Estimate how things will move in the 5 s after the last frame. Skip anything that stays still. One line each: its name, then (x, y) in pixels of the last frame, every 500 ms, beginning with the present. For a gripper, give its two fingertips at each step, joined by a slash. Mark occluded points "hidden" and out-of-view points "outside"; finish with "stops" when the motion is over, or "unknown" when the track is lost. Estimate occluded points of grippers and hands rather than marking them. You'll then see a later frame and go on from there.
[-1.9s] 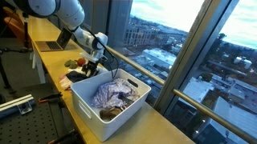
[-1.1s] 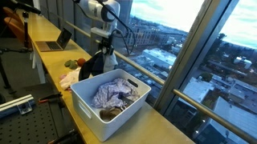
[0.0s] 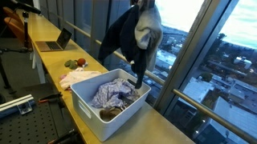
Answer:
dark navy garment: (124, 42) (114, 58) (106, 67) (99, 65) (98, 67) (105, 74) (100, 98) (98, 101) stops
off-white cloth: (149, 34) (138, 55) (128, 66) (120, 63) (120, 63) (127, 70) (124, 93) (123, 95) stops
gripper: (142, 16)/(142, 16) (131, 40)/(131, 40) (117, 43)/(117, 43) (110, 38)/(110, 38) (114, 42)/(114, 42) (123, 48)/(123, 48) (124, 59)/(120, 55) (114, 51)/(105, 45) (91, 65)/(82, 58) (85, 77)/(76, 71) (87, 83)/(77, 78)

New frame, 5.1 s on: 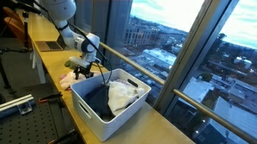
pale peach garment: (78, 80) (80, 79) (82, 78) (88, 77) (101, 72) (121, 58) (127, 51) (129, 46) (128, 48) (126, 70) (123, 80)
pink garment: (74, 81) (75, 81) (77, 81) (84, 80) (104, 73) (117, 63) (121, 58) (122, 54) (120, 56) (117, 76) (115, 86)
gripper: (86, 84)/(77, 80) (87, 88)/(78, 83) (87, 88)/(82, 85) (88, 82)/(87, 82) (102, 69)/(102, 69) (121, 53)/(120, 52) (128, 38)/(127, 38) (127, 37)/(126, 37) (125, 37)/(124, 37) (124, 61)/(123, 60) (124, 76)/(120, 71)

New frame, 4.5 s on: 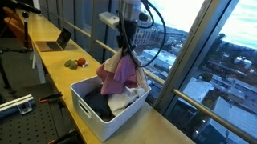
pale peach garment: (126, 70) (123, 79) (119, 89) (117, 98) stops
pink garment: (117, 75) (115, 85) (113, 95) (111, 102) stops
gripper: (123, 59)/(123, 58) (124, 75)/(120, 71) (126, 69)/(118, 61) (123, 58)/(114, 51) (117, 58)/(109, 52) (105, 63)/(97, 57) (97, 62)/(88, 58) (93, 59)/(85, 55) (90, 57)/(82, 52) (81, 62)/(73, 57) (79, 64)/(71, 59)

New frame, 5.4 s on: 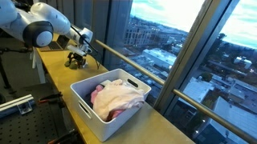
red plush vegetable with green leaves: (76, 63) (78, 64) (88, 66) (105, 62) (122, 58) (129, 62) (130, 70) (131, 78) (130, 82) stops
gripper: (79, 68)/(70, 63) (78, 68)/(74, 66) (88, 64)/(88, 64) (111, 62)/(110, 62) (123, 58)/(123, 57) (129, 53)/(128, 53) (127, 63)/(126, 63) (121, 78)/(119, 76) (109, 88)/(105, 81) (110, 87)/(106, 82) (120, 79)/(119, 79)

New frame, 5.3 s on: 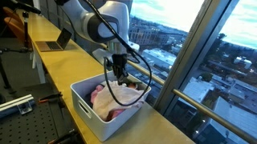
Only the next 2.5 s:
pale peach garment: (116, 99) (114, 99) (109, 93) stops
pink garment: (110, 102) (108, 103) (105, 101) stops
white plastic bin: (109, 103) (109, 102) (106, 99) stops
gripper: (120, 85)/(120, 85) (114, 95)/(114, 94) (105, 89)/(105, 89) (113, 84)/(113, 84) (119, 69)/(114, 66) (118, 72)/(114, 69)

